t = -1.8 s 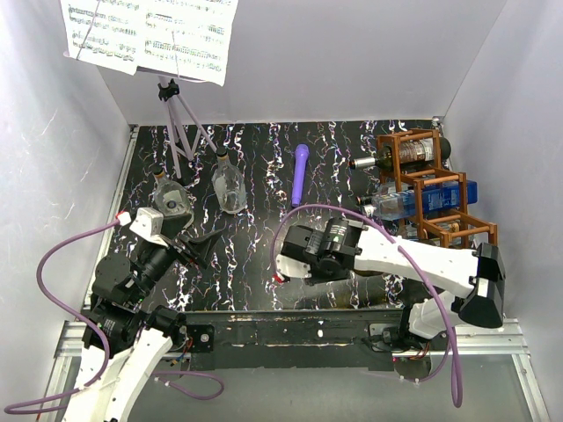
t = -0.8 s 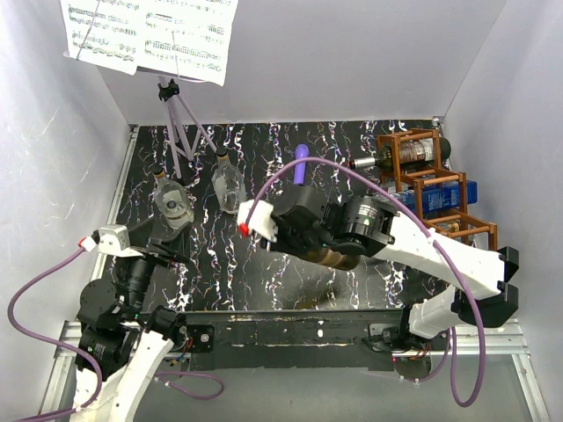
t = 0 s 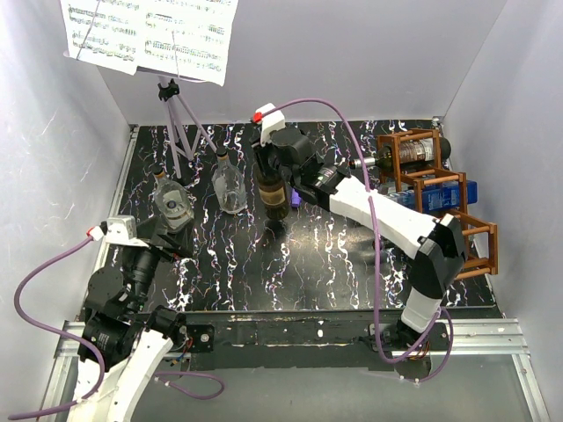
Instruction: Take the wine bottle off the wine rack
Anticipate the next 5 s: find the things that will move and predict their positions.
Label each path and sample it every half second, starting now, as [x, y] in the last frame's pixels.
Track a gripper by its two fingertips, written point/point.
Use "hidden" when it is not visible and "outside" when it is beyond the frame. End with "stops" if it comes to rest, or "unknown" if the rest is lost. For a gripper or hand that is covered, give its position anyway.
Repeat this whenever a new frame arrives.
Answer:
robot's right gripper: [256, 153]/[266, 147] [258, 144]/[268, 140] [257, 140]/[267, 137] [255, 139]/[269, 135] [256, 129]/[280, 117] [319, 185]/[335, 154] [362, 226]/[362, 194] [378, 226]/[376, 194] [387, 224]/[386, 194] [394, 220]/[395, 191] [392, 218]/[395, 189]

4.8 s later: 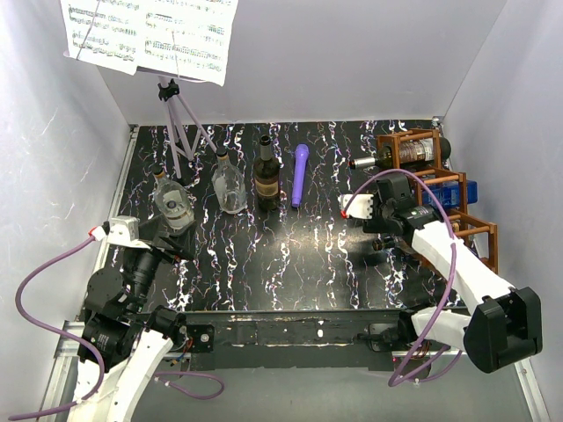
blue square glass bottle: [424, 200] [424, 200] [422, 200] [419, 201] [411, 203] [403, 205] [395, 207] [390, 208] [383, 210] [378, 211] [372, 212]
robot's right gripper: [393, 217]/[395, 189] [393, 217]/[395, 189] [391, 216]/[392, 193] [387, 217]/[387, 195] [382, 220]/[380, 198] [375, 225]/[372, 203] [369, 227]/[366, 205] [365, 226]/[362, 204] [356, 229]/[352, 207] [351, 232]/[346, 210] [348, 234]/[343, 211]

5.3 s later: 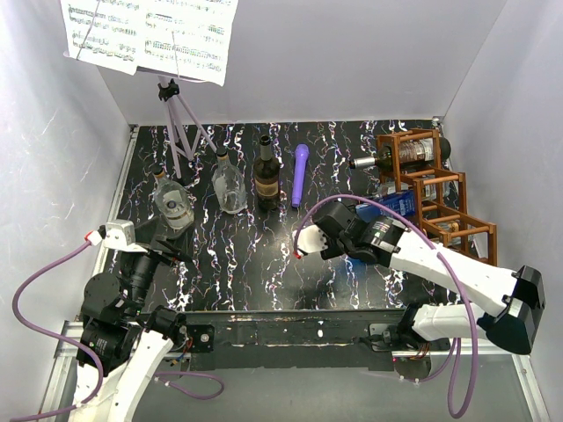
blue square glass bottle: [369, 213] [356, 217] [337, 223] [311, 229] [285, 234] [276, 236] [276, 236] [276, 236] [275, 233] [234, 229] [187, 228]
robot's left gripper: [159, 217]/[193, 222] [159, 217]/[192, 222] [159, 217]/[192, 222] [160, 217]/[193, 221] [165, 219]/[197, 223] [181, 216]/[211, 224] [213, 206]/[238, 221] [257, 208]/[277, 230] [269, 208]/[285, 222] [220, 206]/[240, 209] [170, 206]/[191, 204]
robot's right gripper: [347, 233]/[343, 210] [337, 233]/[332, 209] [323, 233]/[328, 207] [288, 217]/[308, 201] [268, 223]/[289, 211] [258, 215]/[285, 202] [279, 198]/[309, 185] [313, 205]/[342, 192] [327, 206]/[356, 194] [328, 211]/[357, 199] [329, 212]/[358, 200]

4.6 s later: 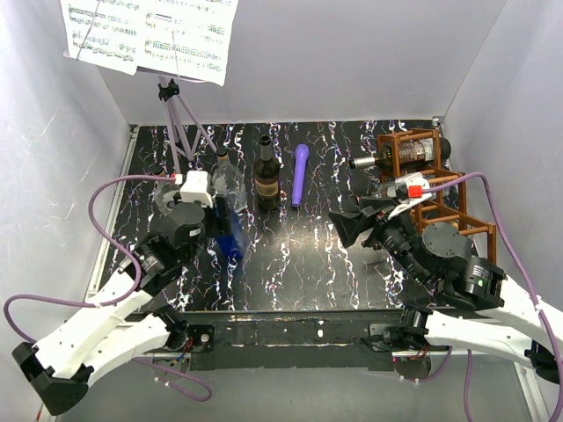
blue square glass bottle: [225, 228] [179, 228] [175, 227] [171, 226] stops
robot's left gripper: [207, 206]/[228, 208] [162, 206]/[183, 203] [154, 204]/[175, 200] [142, 205]/[177, 197] [123, 183]/[163, 174] [222, 199]/[244, 218] [230, 228]/[248, 251] [228, 225]/[247, 248] stops
robot's right gripper: [329, 212]/[358, 200] [329, 212]/[358, 200] [327, 213]/[356, 201] [324, 214]/[353, 201] [311, 217]/[341, 201] [331, 176]/[362, 156] [363, 171]/[375, 147] [366, 176]/[370, 153] [373, 172]/[375, 152] [375, 166]/[375, 149] [373, 163]/[373, 152]

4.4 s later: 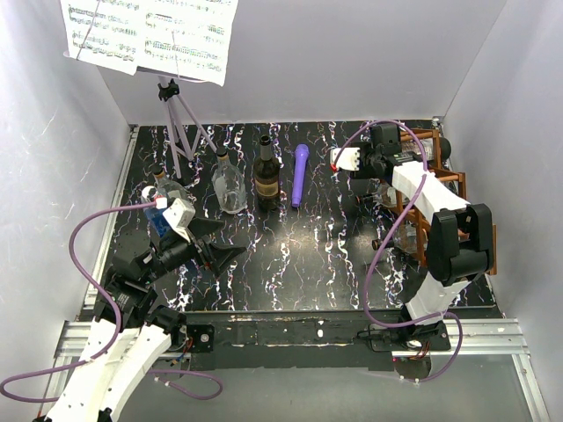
dark green wine bottle with silver neck: [406, 154] [400, 155] [395, 156] [385, 158] [376, 159] [368, 161] [360, 162] [353, 163] [339, 162] [339, 165] [341, 170]
robot's left gripper: [225, 223]/[245, 247] [224, 222]/[244, 245] [222, 221]/[243, 244] [216, 219]/[239, 240] [210, 217]/[234, 237] [206, 216]/[232, 235] stops
robot's right gripper: [375, 166]/[376, 149] [373, 163]/[373, 152] [362, 166]/[361, 156] [345, 171]/[344, 160] [338, 174]/[337, 163] [334, 175]/[333, 164] [328, 175]/[327, 165] [321, 174]/[320, 163] [318, 170]/[319, 159] [321, 160]/[324, 149] [332, 158]/[342, 150]

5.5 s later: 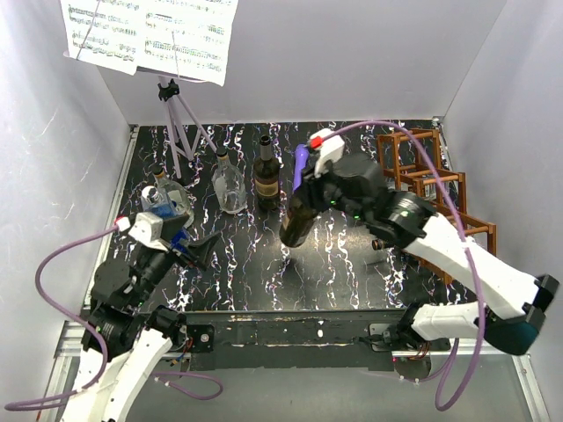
dark green wine bottle with silver neck: [302, 214] [250, 209] [225, 208] stops
robot's left gripper: [189, 215]/[219, 232] [150, 219]/[185, 227] stops
robot's right gripper: [295, 191]/[305, 185] [238, 197]/[247, 191] [212, 195]/[221, 188] [205, 189]/[222, 177] [232, 181]/[250, 164] [310, 221]/[316, 196] [367, 248]/[366, 224] [385, 260]/[383, 235] [391, 251]/[391, 229] stops

